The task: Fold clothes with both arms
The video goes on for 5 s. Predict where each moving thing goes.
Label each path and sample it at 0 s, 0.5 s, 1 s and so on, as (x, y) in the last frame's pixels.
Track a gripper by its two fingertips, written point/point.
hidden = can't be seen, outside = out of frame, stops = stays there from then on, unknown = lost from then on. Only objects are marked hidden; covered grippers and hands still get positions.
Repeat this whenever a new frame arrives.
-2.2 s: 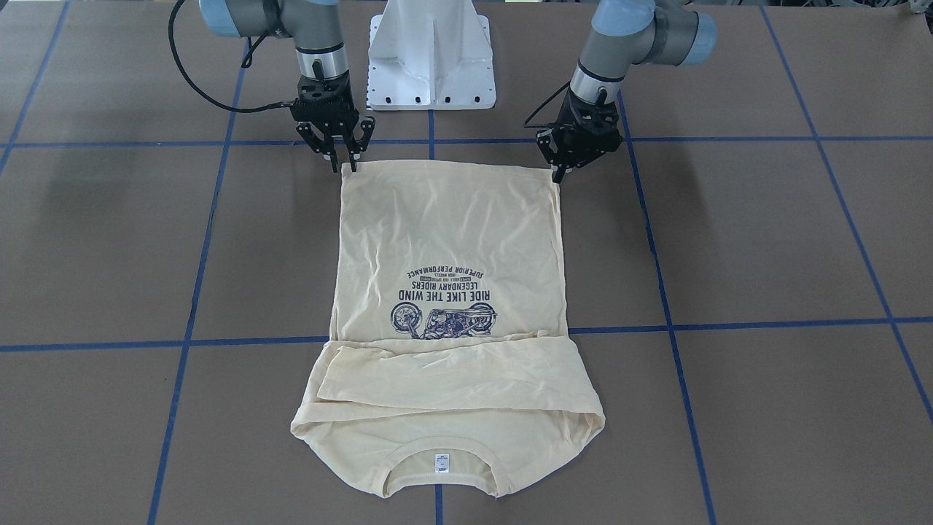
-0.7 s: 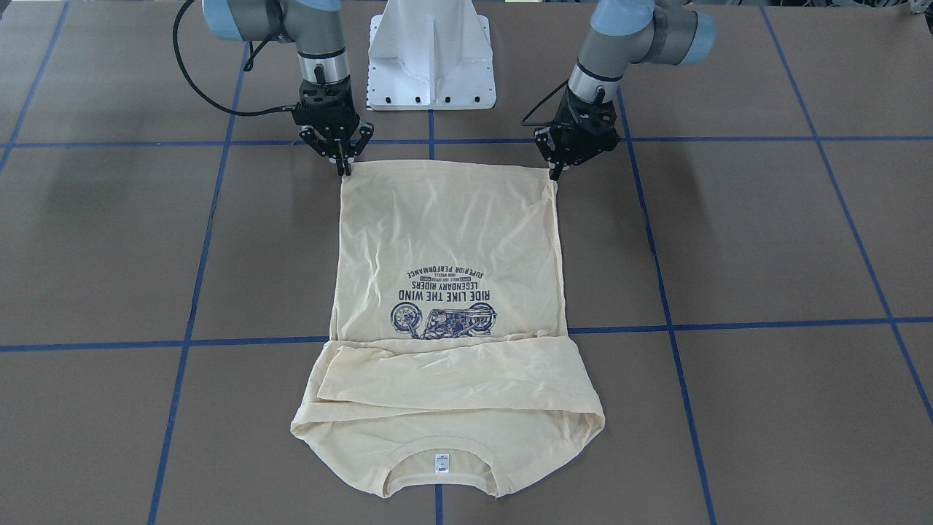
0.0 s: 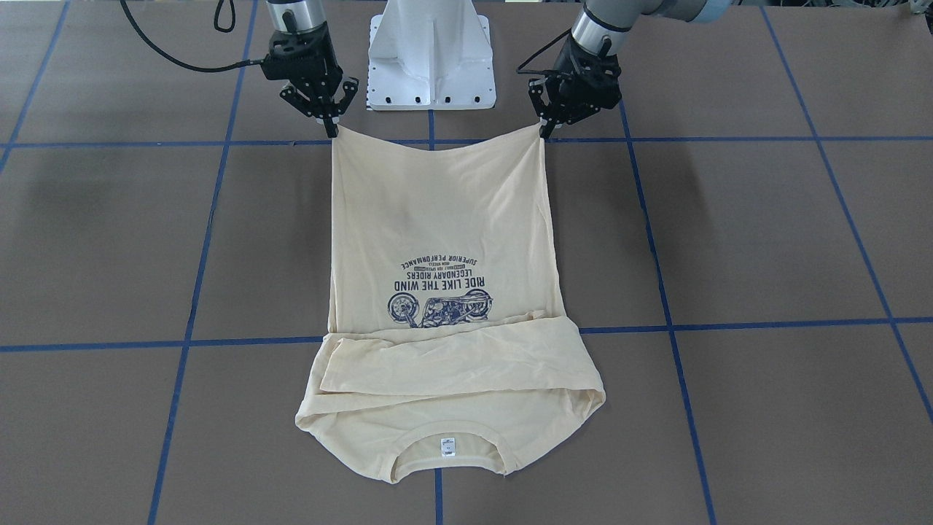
cream T-shirt: (445, 311) (444, 283) (443, 255) (443, 263) (443, 291) (442, 298) stops
robot's left gripper: (542, 138)/(542, 138) (551, 71)/(550, 71) (547, 94)/(547, 94) (562, 164)/(562, 164) (586, 219)/(586, 219) (589, 267)/(589, 267) (590, 330)/(589, 330) (586, 350)/(585, 350) (594, 351)/(577, 350) (609, 338)/(555, 332) (608, 289)/(552, 275)
robot's right gripper: (335, 137)/(335, 137) (330, 74)/(329, 74) (328, 95)/(328, 95) (311, 156)/(310, 156) (294, 210)/(293, 210) (279, 261)/(278, 261) (293, 332)/(293, 331) (301, 364)/(301, 364) (307, 367)/(297, 365) (335, 359)/(281, 353) (320, 334)/(258, 333)

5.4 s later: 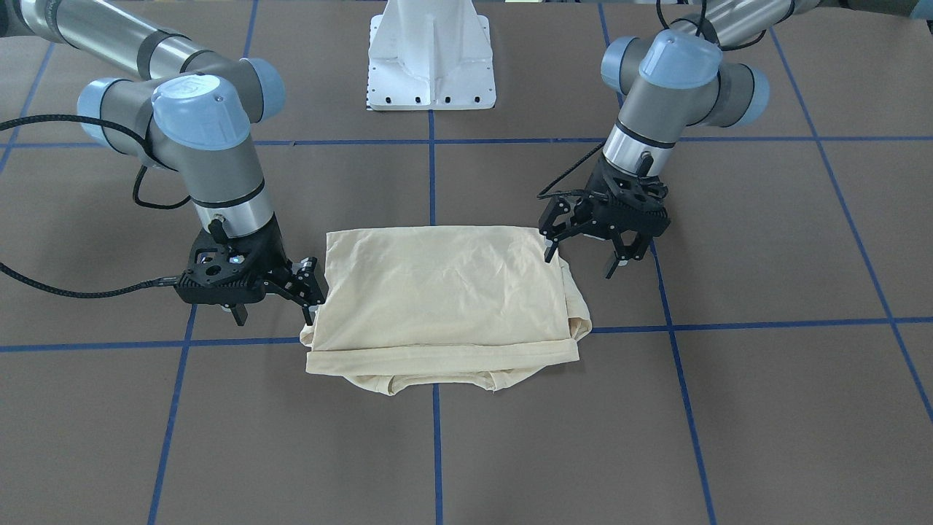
cream T-shirt: (445, 305) (445, 305) (445, 305) (445, 305) (445, 305) (445, 305) (445, 305) (445, 305) (451, 308) (468, 317) (496, 343)
robot's left gripper: (603, 275)/(549, 261) (605, 275)/(551, 260) (606, 272)/(552, 258) (601, 258)/(549, 245) (576, 238)/(530, 229) (559, 236)/(530, 229) (560, 235)/(531, 229) (550, 237)/(532, 233) (541, 235)/(541, 235) (589, 278)/(589, 278) (642, 364)/(642, 364)
robot's right gripper: (309, 322)/(247, 322) (310, 320)/(247, 321) (310, 317)/(247, 318) (306, 314)/(243, 316) (299, 304)/(236, 306) stops

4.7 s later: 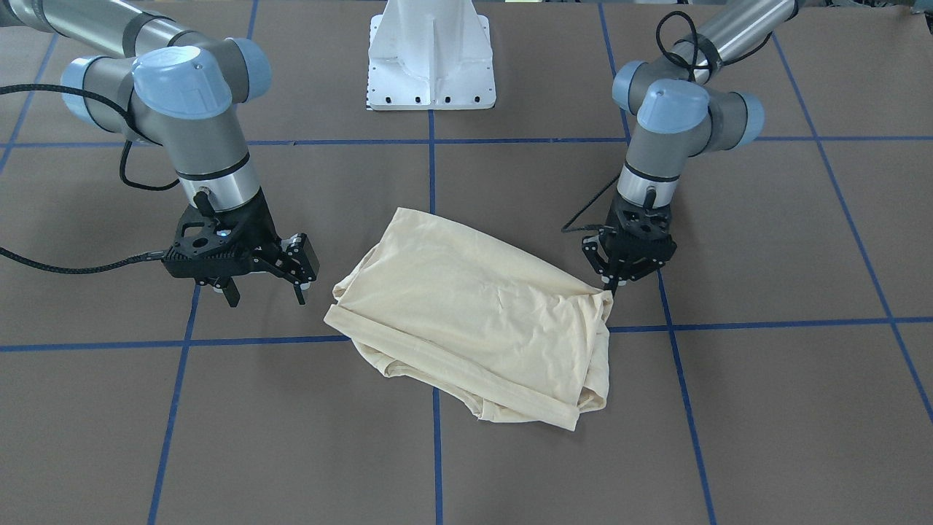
cream T-shirt: (475, 321) (510, 359) (529, 379) (534, 385) stops
robot's left gripper: (619, 309)/(618, 309) (653, 410)/(652, 410) (648, 473)/(647, 473) (707, 470)/(667, 461) (738, 439)/(673, 422) stops
robot's right gripper: (303, 301)/(240, 304) (306, 300)/(244, 303) (314, 295)/(253, 299) (331, 303)/(271, 306) (401, 329)/(343, 324) (451, 337)/(400, 334) (452, 332)/(418, 330) (449, 334)/(418, 332) (453, 339)/(426, 337) (446, 342)/(426, 340) (437, 340)/(436, 340)

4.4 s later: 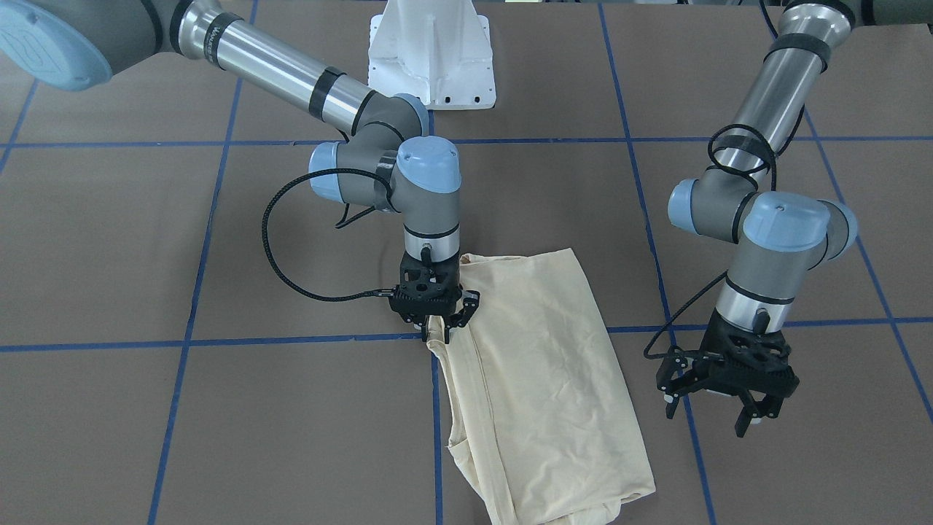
cream T-shirt: (536, 388) (536, 388) (516, 377) (476, 356) (443, 338) stops
robot's right gripper: (447, 342)/(425, 340) (437, 341)/(436, 341) (420, 328)/(419, 328) (369, 291)/(369, 291) (363, 260)/(361, 260) (386, 275)/(355, 274) (410, 293)/(359, 285) (402, 297)/(352, 287) (403, 299)/(355, 290) (394, 299)/(346, 290) (393, 301)/(343, 293)

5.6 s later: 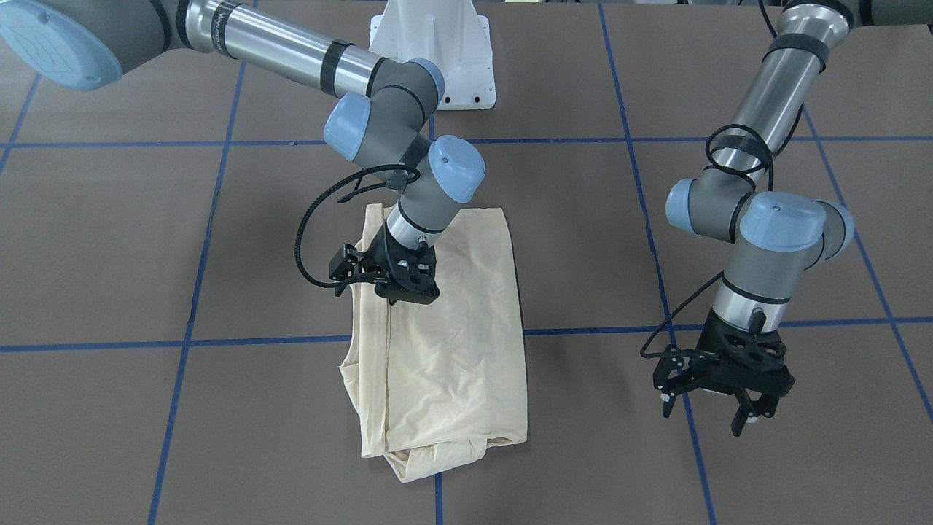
robot's right gripper: (388, 301)/(339, 293) (389, 300)/(340, 293) (390, 298)/(341, 290) (385, 295)/(337, 286) (370, 294)/(322, 286) (334, 299)/(283, 292) (298, 299)/(245, 293) (319, 290)/(263, 288) (374, 327)/(316, 330) (366, 361)/(309, 365) (352, 361)/(296, 364)

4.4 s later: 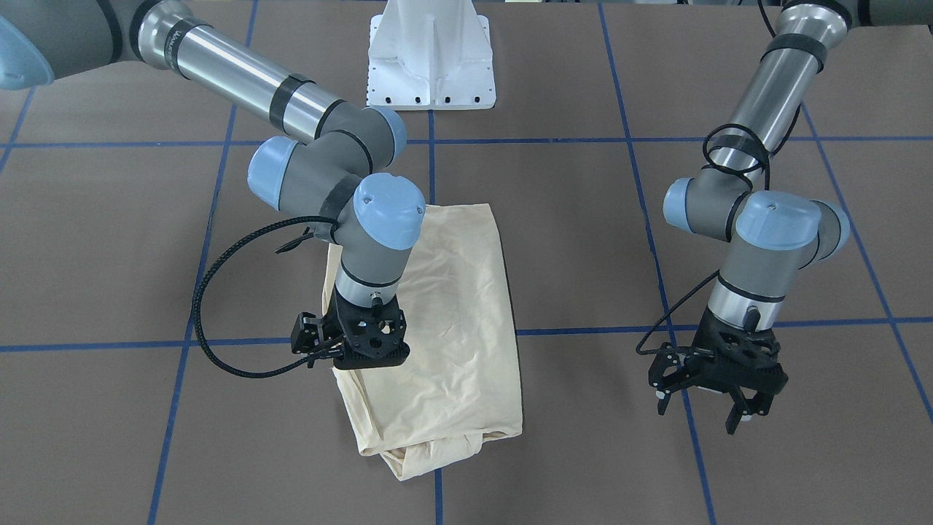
robot's left gripper: (726, 429)/(663, 412) (724, 429)/(660, 411) (722, 429)/(658, 410) (720, 429)/(656, 409) (719, 428)/(655, 409) (711, 424)/(647, 402) (662, 360)/(600, 343) (560, 229)/(507, 216) (531, 206)/(484, 200) (529, 213)/(486, 210) (509, 213)/(479, 211)
robot's right gripper: (371, 358)/(313, 362) (354, 361)/(297, 365) (351, 358)/(295, 361) (349, 356)/(293, 359) (317, 372)/(259, 375) (280, 392)/(217, 395) (312, 356)/(247, 359) (326, 254)/(265, 258) (333, 210)/(277, 214) stops

